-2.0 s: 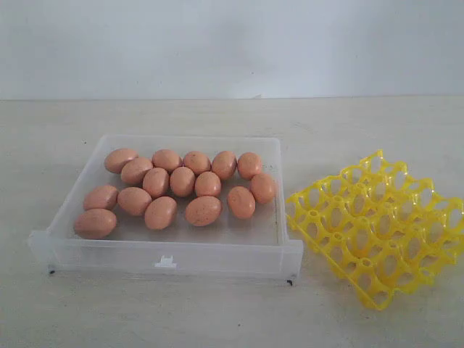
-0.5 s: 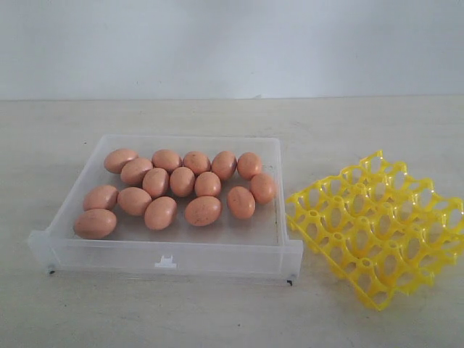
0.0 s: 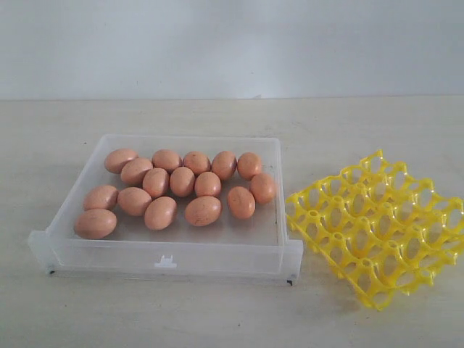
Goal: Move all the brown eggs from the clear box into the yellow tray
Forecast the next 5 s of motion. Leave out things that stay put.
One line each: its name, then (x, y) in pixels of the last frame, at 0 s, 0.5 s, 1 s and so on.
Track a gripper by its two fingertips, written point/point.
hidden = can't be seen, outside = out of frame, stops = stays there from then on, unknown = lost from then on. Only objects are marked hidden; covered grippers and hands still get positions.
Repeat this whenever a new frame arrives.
robot's right gripper: outside outside (283, 121)/(327, 115) (277, 76)/(293, 72) (255, 127)/(281, 121) (218, 163)/(247, 154) (225, 179)/(254, 170) (222, 203)/(250, 193) (222, 208)/(250, 198) (217, 204)/(249, 192) (220, 216)/(251, 205)

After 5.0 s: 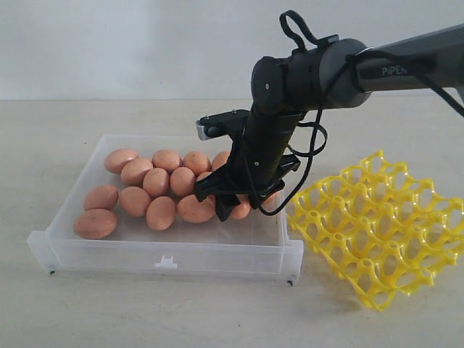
brown egg: (238, 204) (239, 204) (240, 204) (270, 135) (306, 162) (311, 181) (313, 187) (314, 190) (314, 188) (313, 186) hidden
brown egg: (161, 213) (163, 213) (167, 212) stops
robot's right gripper: (220, 216)/(251, 205) (219, 215)/(250, 203) (221, 213)/(247, 204) (251, 149)/(282, 139) (292, 174)/(323, 167) (294, 190)/(324, 181) (296, 196)/(326, 188) (296, 199)/(327, 191) (296, 200)/(327, 192) (296, 194)/(326, 185) (296, 194)/(326, 185)

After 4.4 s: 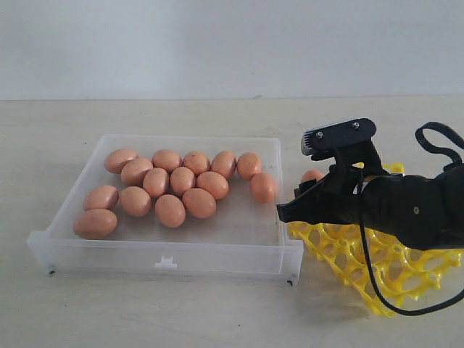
brown egg: (313, 186) hidden hidden (315, 200) stops
brown egg: (170, 211) (170, 211) (170, 211) (170, 211) (170, 211) (170, 211) (170, 211) (165, 212) (156, 210) (152, 213) (153, 215)
robot's right gripper: (296, 196)/(326, 187) (296, 194)/(326, 185) (295, 195)/(328, 185) (299, 132)/(337, 121) (186, 127)/(218, 109) (156, 197)/(182, 175) (153, 224)/(184, 205) (152, 223)/(182, 206) (134, 212)/(169, 192) (128, 217)/(162, 194) (144, 238)/(170, 209)

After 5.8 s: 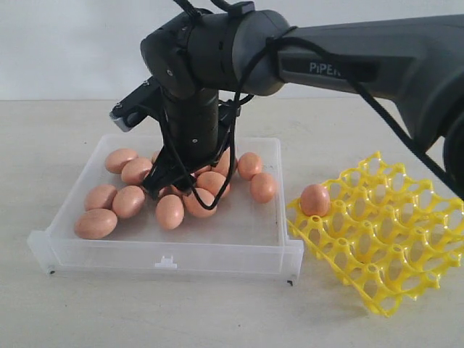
brown egg: (199, 203) (199, 203) (200, 204) (196, 202) (188, 190) hidden hidden (335, 152) (330, 164) (330, 165) (334, 161)
brown egg: (170, 212) (165, 212) (164, 212) (160, 213) (155, 212) (151, 212) stops
robot's right gripper: (181, 192)/(208, 164) (181, 199)/(208, 173) (182, 217)/(207, 190) (183, 218)/(204, 195) (172, 170)/(197, 150) (257, 130)/(288, 117) (324, 136)/(357, 132) (322, 155)/(353, 147) (317, 177)/(345, 165) (324, 173)/(352, 162) (322, 169)/(351, 159)

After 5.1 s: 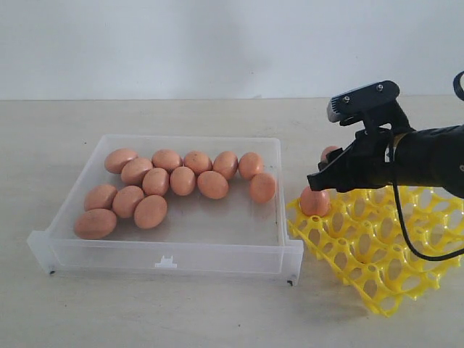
brown egg: (334, 161) (334, 171) (334, 172) (336, 172) (336, 172) (337, 181) stops
robot's right gripper: (322, 168)/(350, 158) (320, 180)/(347, 169) (321, 177)/(349, 167) (323, 180)/(351, 169) (323, 180)/(351, 169) (322, 180)/(352, 169) (322, 180)/(353, 169) (315, 113)/(350, 100) (196, 112)/(217, 97) (141, 158)/(179, 144) (108, 196)/(153, 204)

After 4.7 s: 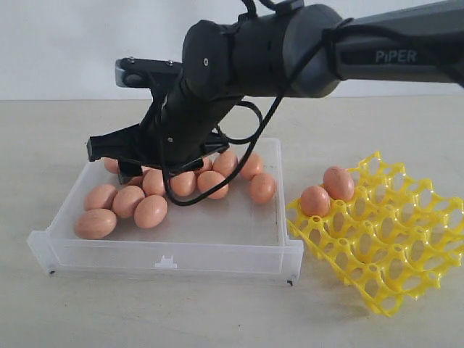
brown egg: (151, 212) (151, 212) (151, 212) (151, 212) (151, 212) (152, 212) (154, 212) (156, 214) (158, 190) hidden (299, 115)
robot's right gripper: (121, 176)/(164, 171) (107, 199)/(151, 208) (112, 182)/(154, 194) (111, 186)/(161, 199) (122, 206)/(171, 217) (135, 209)/(177, 218) (128, 207)/(170, 218) (139, 215)/(170, 221) (140, 196)/(172, 190) (142, 166)/(173, 153) (264, 126)/(295, 111)

